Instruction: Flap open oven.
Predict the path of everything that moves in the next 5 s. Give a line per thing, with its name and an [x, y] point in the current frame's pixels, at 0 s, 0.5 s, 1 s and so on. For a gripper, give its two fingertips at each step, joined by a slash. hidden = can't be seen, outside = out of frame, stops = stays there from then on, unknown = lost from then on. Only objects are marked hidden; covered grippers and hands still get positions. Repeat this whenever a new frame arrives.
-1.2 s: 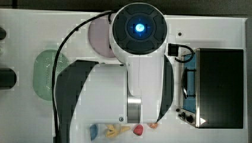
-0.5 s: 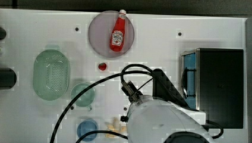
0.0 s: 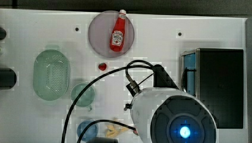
blue oven door with black handle: [189, 81] [189, 81] [189, 81] [189, 81] [189, 81] [189, 81] [186, 81] [181, 82] [177, 82] [173, 82] [170, 81]
gripper: [144, 105]/[138, 97] [159, 96]/[153, 89] [180, 91]/[173, 87] [196, 88]/[189, 87] [201, 91]/[194, 89] [198, 88]/[191, 86] [193, 87]/[187, 86] [180, 84]/[174, 84] [167, 82]/[161, 83] [158, 84]/[153, 85] [154, 87]/[149, 87]

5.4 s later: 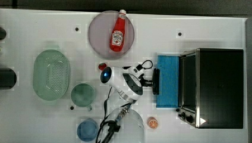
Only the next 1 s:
gripper: [153, 85]/[148, 85] [146, 72]/[142, 68] [153, 83]/[148, 76]

